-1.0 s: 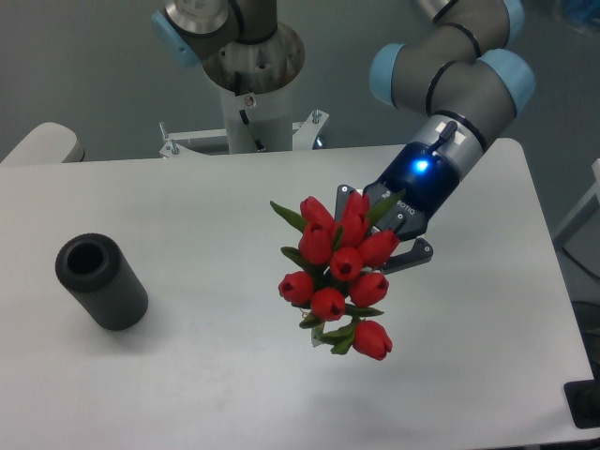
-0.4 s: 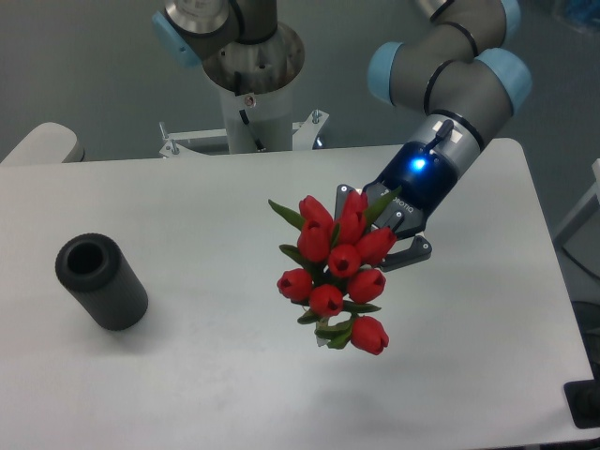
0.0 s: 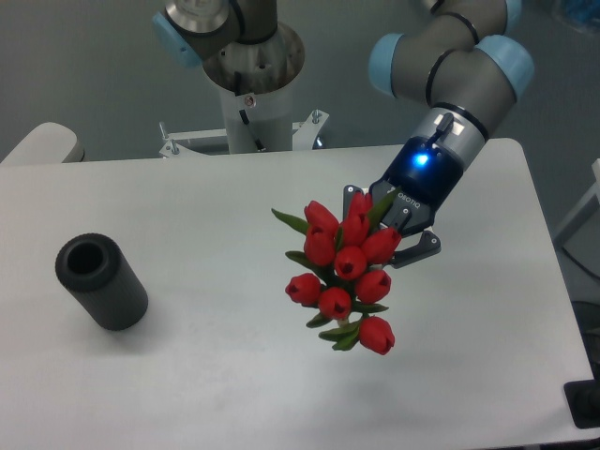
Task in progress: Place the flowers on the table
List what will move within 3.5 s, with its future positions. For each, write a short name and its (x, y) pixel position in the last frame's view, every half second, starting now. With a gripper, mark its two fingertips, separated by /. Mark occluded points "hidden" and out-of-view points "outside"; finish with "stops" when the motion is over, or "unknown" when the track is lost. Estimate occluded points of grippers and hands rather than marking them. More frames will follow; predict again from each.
bouquet of red tulips: (343, 273) (342, 281) (320, 294) (293, 291) (282, 292) (275, 295) (270, 296) (270, 296)
gripper: (355, 284)/(341, 274) (366, 284)/(353, 276) (354, 283)/(345, 276) (315, 278)/(309, 270) (299, 290)/(294, 281) (319, 309)/(294, 269) (344, 312)/(313, 270) (396, 302)/(356, 257)

